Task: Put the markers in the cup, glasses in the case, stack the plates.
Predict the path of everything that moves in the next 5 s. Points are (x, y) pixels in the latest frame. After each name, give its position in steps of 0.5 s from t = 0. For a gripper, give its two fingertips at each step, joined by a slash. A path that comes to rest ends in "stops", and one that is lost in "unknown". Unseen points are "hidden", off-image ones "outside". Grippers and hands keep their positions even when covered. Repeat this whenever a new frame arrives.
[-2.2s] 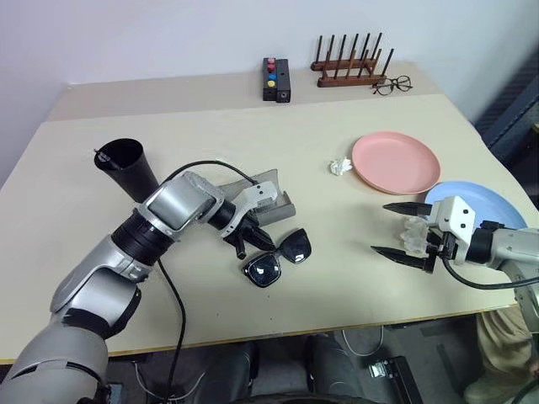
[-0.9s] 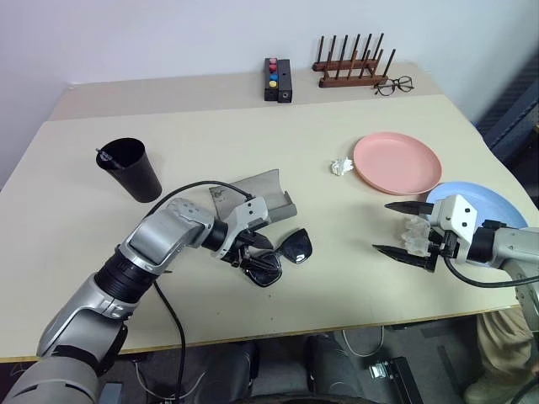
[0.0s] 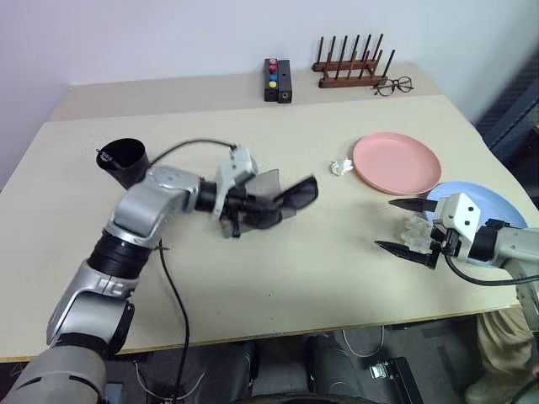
black sunglasses: (281, 204) (250, 173) (250, 196) (249, 203) (252, 210) (252, 210) (252, 210) hidden hidden hidden hidden
gray glasses case: (252, 205) (252, 205) (252, 205) (252, 205) (252, 205) (252, 205) (253, 210) (257, 225) stops
left gripper: (277, 204)/(276, 208) (245, 172)/(245, 176) (244, 194)/(243, 198) (244, 199)/(245, 208) (249, 185)/(255, 213) (246, 152)/(253, 171) (240, 187)/(238, 189) (248, 210)/(247, 212) (259, 196)/(259, 198) (268, 170)/(268, 173) (286, 178)/(291, 192)
right gripper: (388, 202)/(375, 242) (375, 197)/(361, 235) (373, 200)/(359, 239) (372, 204)/(359, 243) (373, 202)/(359, 240) (371, 196)/(357, 234) (369, 195)/(355, 233) (369, 200)/(355, 238) (377, 199)/(361, 236) (390, 193)/(371, 229) (430, 177)/(403, 209)

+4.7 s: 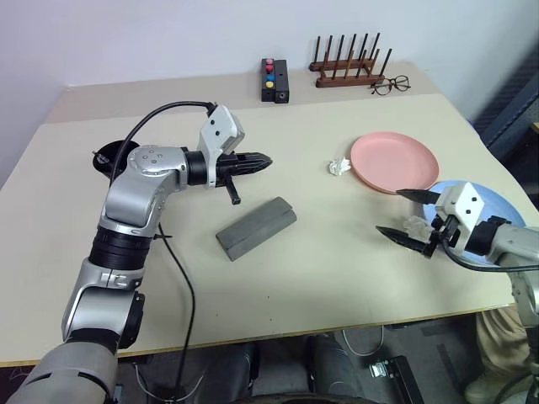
blue plate: (476, 224) (476, 224) (476, 224) (476, 224) (476, 223) (478, 220) (481, 209) (470, 192) (440, 178) (410, 165) (398, 159)
left gripper: (272, 160)/(272, 162) (293, 176)/(301, 208) (305, 176)/(315, 218) (307, 184)/(314, 227) (306, 196)/(309, 239) (305, 206)/(305, 250) (307, 207)/(306, 252) (308, 205)/(308, 249) (304, 203)/(306, 247) stops
right gripper: (396, 191)/(375, 226) (449, 183)/(419, 210) (477, 206)/(446, 230) (472, 225)/(445, 251) (460, 236)/(441, 256) (453, 235)/(444, 243) (455, 227)/(451, 231) (447, 204)/(440, 213) (426, 183)/(414, 202) (405, 162)/(389, 190) (411, 173)/(394, 201)

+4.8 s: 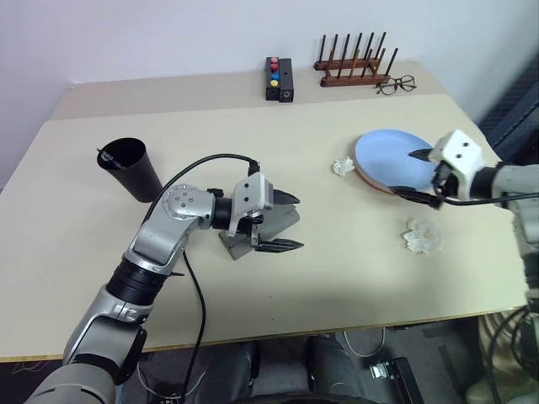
large crumpled tissue: (420, 235) (420, 235) (414, 227) (400, 195) (387, 164) (376, 167) hidden (376, 167) (378, 167) stops
left gripper: (301, 201)/(305, 244) (303, 203)/(306, 246) (303, 203)/(305, 246) (298, 201)/(302, 243) (292, 199)/(299, 241) (287, 194)/(295, 237) (269, 194)/(281, 235) (256, 189)/(271, 230) (248, 186)/(265, 226) stops
right gripper: (408, 154)/(388, 187) (416, 201)/(404, 222) (417, 229)/(413, 234) (401, 196)/(397, 202) (386, 163)/(380, 170) (371, 135)/(354, 157) (335, 152)/(321, 173) (328, 157)/(314, 177) (332, 154)/(317, 173) (332, 157)/(327, 164) (332, 157)/(330, 160)

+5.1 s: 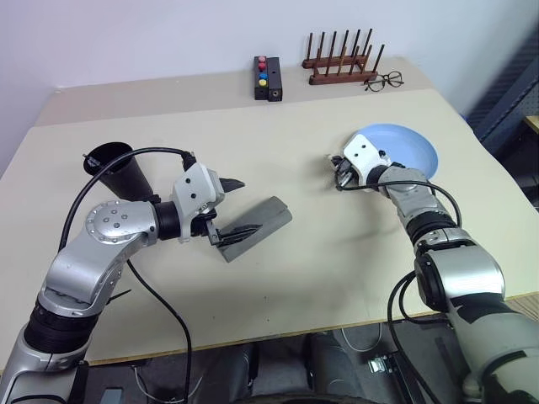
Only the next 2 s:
small crumpled tissue: (336, 161) (377, 127) (384, 138) (377, 145) (375, 147)
left gripper: (245, 184)/(262, 225) (246, 184)/(263, 224) (236, 196)/(255, 234) (217, 217)/(240, 251) (192, 228)/(219, 258)
right gripper: (333, 157)/(330, 159) (374, 124)/(372, 127) (391, 143)/(382, 160) (401, 173)/(387, 197) (417, 190)/(400, 220)

